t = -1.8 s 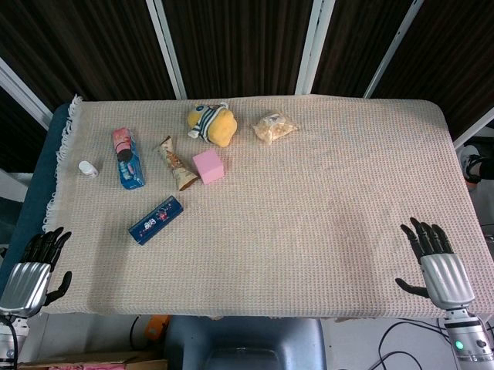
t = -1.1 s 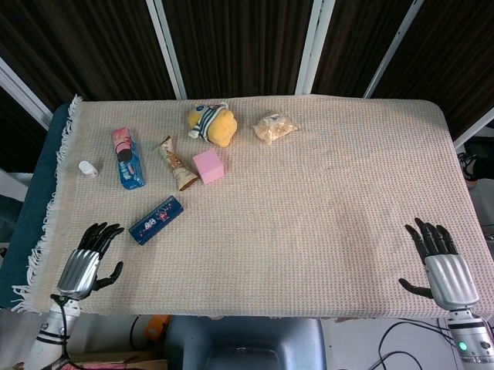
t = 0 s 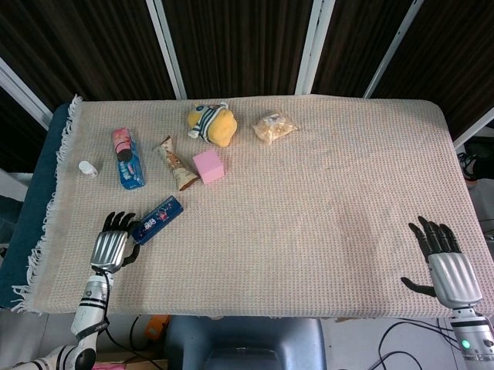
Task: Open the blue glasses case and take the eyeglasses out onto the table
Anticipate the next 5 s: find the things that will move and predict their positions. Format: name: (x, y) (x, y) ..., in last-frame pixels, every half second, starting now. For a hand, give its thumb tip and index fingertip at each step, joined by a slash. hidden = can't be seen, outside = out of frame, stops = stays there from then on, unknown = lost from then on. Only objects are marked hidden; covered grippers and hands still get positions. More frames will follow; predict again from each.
blue glasses case: (156, 220) (156, 220) (156, 219) (156, 219) (156, 216) (155, 213) (155, 213) (155, 213) (155, 213) (154, 223) (158, 232)
thin-framed eyeglasses: hidden hidden hidden hidden hidden (164, 217) (164, 217) (164, 217) (164, 217) (164, 223) (168, 229)
left robot hand: (138, 244)/(139, 223) (137, 243)/(138, 223) (136, 242)/(137, 222) (135, 240)/(137, 222) (127, 231)/(129, 215) (121, 222)/(123, 207) (143, 232)/(145, 210) (149, 243)/(154, 223) (142, 250)/(147, 232) (150, 263)/(156, 244) (168, 270)/(174, 248)

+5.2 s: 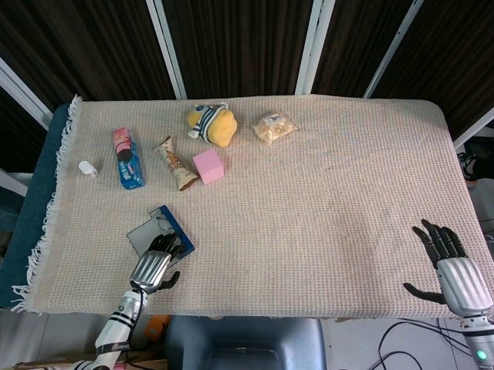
blue glasses case: (161, 237) (168, 236) (173, 227) (176, 232) (183, 235) (190, 234) stops
thin-framed eyeglasses: (170, 231) (175, 228) (181, 219) (182, 220) (188, 223) (192, 221) stops
left robot hand: (178, 272)/(184, 249) (188, 262)/(193, 240) (198, 249)/(203, 226) (199, 250)/(203, 227) (205, 252)/(210, 229) (211, 245)/(215, 222) (209, 233)/(213, 211) (195, 220)/(200, 200) (188, 218)/(193, 205) stops
right robot hand: (404, 284)/(413, 227) (407, 283)/(417, 227) (410, 281)/(421, 224) (409, 281)/(421, 224) (410, 282)/(422, 225) (412, 282)/(424, 224) (415, 281)/(428, 224) stops

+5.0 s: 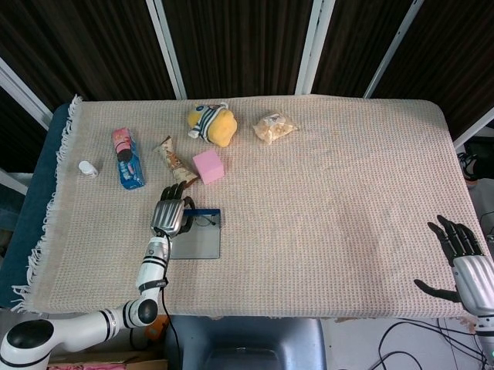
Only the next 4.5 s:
blue glasses case: (193, 234) (192, 233) (194, 226) (195, 219) (192, 221) (183, 210) (164, 200) (154, 201) stops
thin-framed eyeglasses: (193, 220) (192, 220) (193, 214) (193, 214) (191, 237) stops
left robot hand: (191, 217)/(194, 208) (191, 216)/(194, 207) (191, 208)/(194, 201) (189, 202)/(192, 194) (187, 203)/(190, 195) (176, 193)/(178, 185) (157, 185)/(156, 170) (152, 195)/(144, 164) (147, 238)/(147, 202) (103, 277)/(107, 238)
right robot hand: (415, 281)/(428, 223) (414, 280)/(427, 223) (413, 280)/(426, 223) (413, 281)/(426, 224) (414, 281)/(427, 224) (414, 281)/(427, 224) (413, 281)/(427, 224) (412, 281)/(425, 224) (415, 282)/(428, 225) (409, 284)/(419, 228)

